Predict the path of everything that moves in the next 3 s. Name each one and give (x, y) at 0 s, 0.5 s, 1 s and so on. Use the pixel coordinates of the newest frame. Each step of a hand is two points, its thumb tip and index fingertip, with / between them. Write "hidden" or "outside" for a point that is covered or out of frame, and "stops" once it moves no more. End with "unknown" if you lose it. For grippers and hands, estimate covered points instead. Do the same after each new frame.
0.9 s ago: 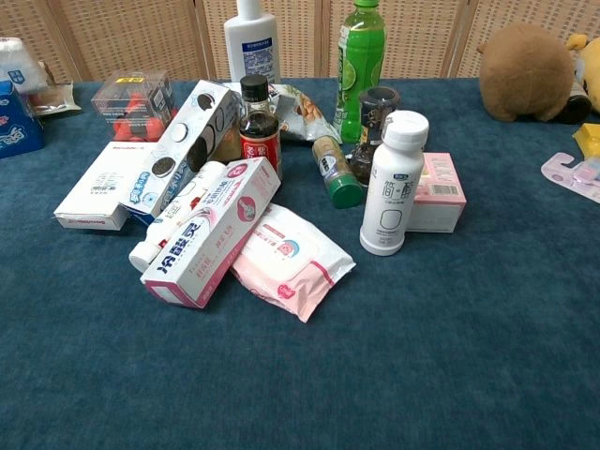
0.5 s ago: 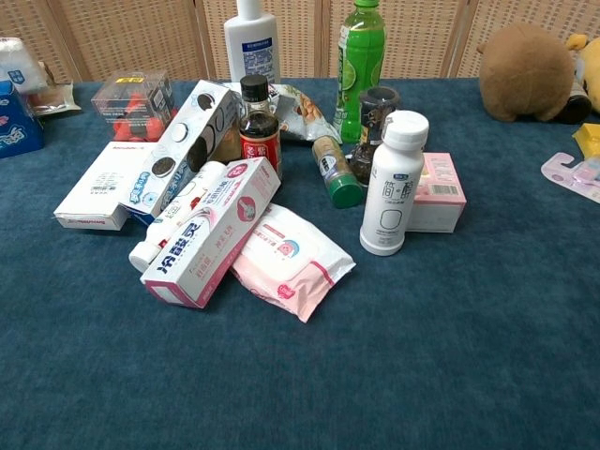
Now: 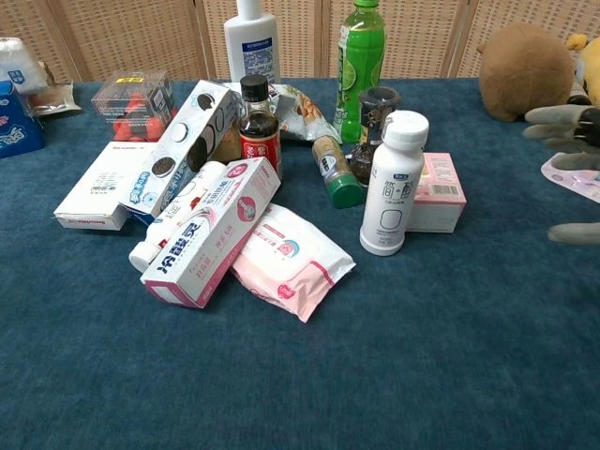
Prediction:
white yogurt bottle: (394, 184) (394, 184) (395, 186) (403, 197) (415, 182) (408, 89) (393, 64)
small pink box: (425, 192) (425, 192) (421, 192) (416, 193) (410, 207) stops
five-fingered robot hand: (550, 233)/(527, 116) (448, 220)/(442, 123) (382, 213)/(390, 134) (360, 202)/(375, 174) (367, 173)/(387, 143) (351, 83)/(377, 52) (337, 53)/(365, 19)

